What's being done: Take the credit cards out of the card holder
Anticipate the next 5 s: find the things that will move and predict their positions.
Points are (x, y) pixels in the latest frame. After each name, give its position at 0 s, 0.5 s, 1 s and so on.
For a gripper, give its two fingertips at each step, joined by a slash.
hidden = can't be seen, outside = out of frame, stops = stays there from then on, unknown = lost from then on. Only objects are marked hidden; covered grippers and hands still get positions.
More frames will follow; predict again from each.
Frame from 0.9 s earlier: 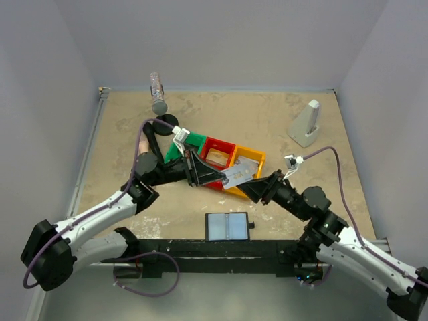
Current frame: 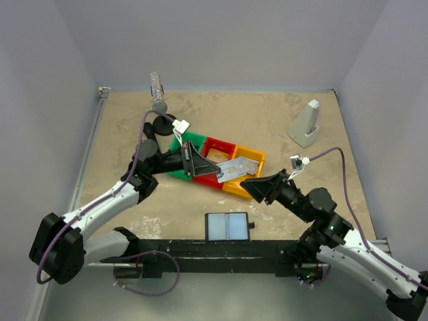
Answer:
silver credit card: (231, 170) (230, 174) (229, 177) (234, 177) (244, 172) (248, 167) (248, 163) (245, 161) stops
robot's left gripper: (220, 169)/(220, 169) (219, 173)/(219, 173) (218, 176)/(218, 176) (218, 177)/(219, 177) (191, 172)/(195, 171) (178, 183)/(182, 181) (178, 188)/(182, 186) (178, 190)/(182, 188) stops
robot's right gripper: (241, 183)/(245, 181) (242, 182)/(245, 180) (238, 182)/(240, 180) (238, 182)/(238, 182) (258, 178)/(258, 178) (259, 172)/(259, 172) (251, 165)/(251, 165) (246, 161)/(246, 161) (243, 159)/(243, 159) (245, 160)/(245, 160) (247, 162)/(251, 165)

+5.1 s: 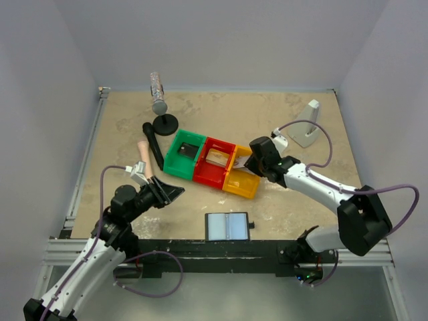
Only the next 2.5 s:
robot's right gripper: (247, 162)/(252, 166) (249, 158)/(250, 158) (242, 173)/(242, 173) (245, 178)/(245, 178) (249, 171)/(249, 171) (247, 172)/(252, 173)

